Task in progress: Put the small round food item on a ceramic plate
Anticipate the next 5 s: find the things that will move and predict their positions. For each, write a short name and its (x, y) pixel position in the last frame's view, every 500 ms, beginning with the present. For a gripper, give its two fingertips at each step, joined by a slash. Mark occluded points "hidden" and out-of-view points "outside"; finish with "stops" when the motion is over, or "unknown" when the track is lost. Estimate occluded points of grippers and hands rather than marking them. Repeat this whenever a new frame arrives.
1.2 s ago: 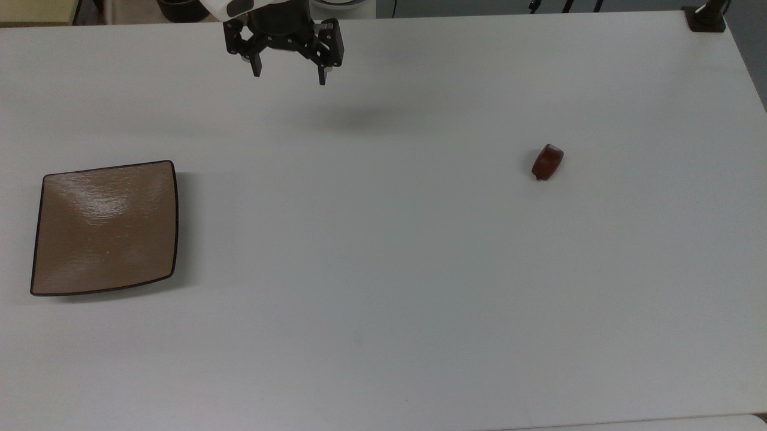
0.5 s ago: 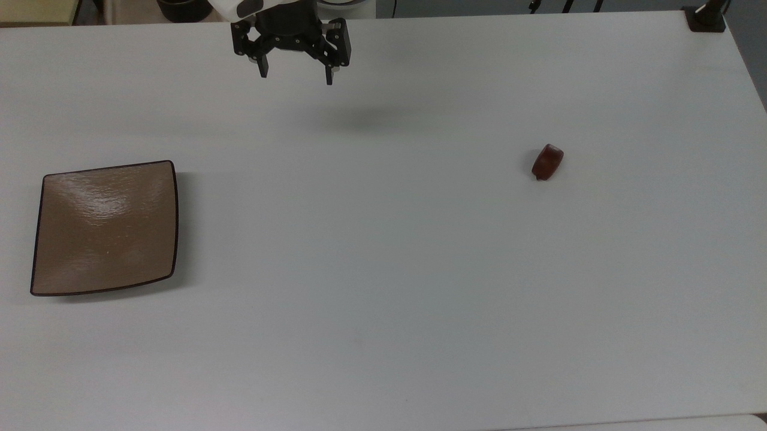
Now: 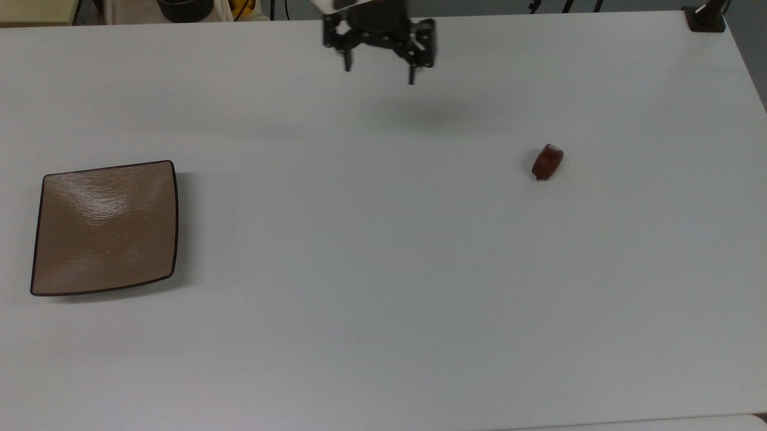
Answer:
small reddish-brown food item: (548, 162) (548, 162) (548, 162) (548, 162) (548, 162) (552, 164) (534, 151) (439, 153) (272, 182) (143, 208) (107, 216)
gripper: (351, 69)/(409, 81) (455, 93)/(510, 107) (514, 128)/(568, 136) (525, 146)/(576, 154) (528, 157)/(576, 162) (545, 166)/(559, 168) (540, 155)/(550, 156) (438, 146)/(444, 145) (269, 179)/(275, 178) (124, 210)/(132, 211) (93, 215)/(105, 218)

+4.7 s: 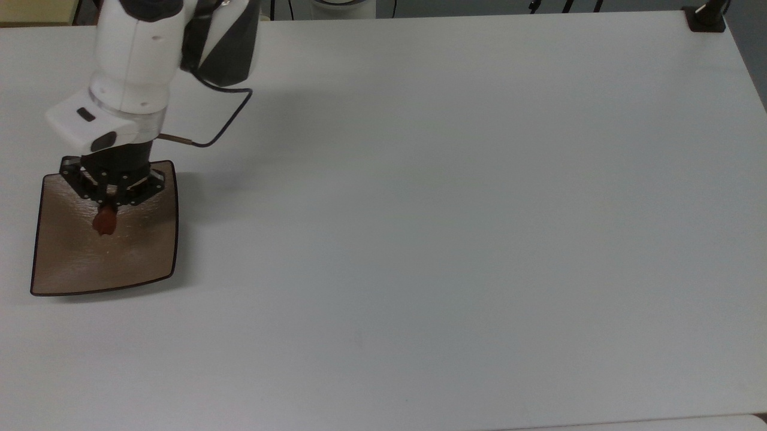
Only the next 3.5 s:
small reddish-brown food item: (107, 215) (107, 218) (116, 235) (111, 233) stops
gripper: (103, 215)/(111, 216) (84, 213)/(116, 220) (70, 205)/(132, 219) (72, 203)/(133, 217) (122, 141)/(182, 154) (197, 103)/(255, 112) (237, 49)/(298, 52) (256, 52)/(317, 53)

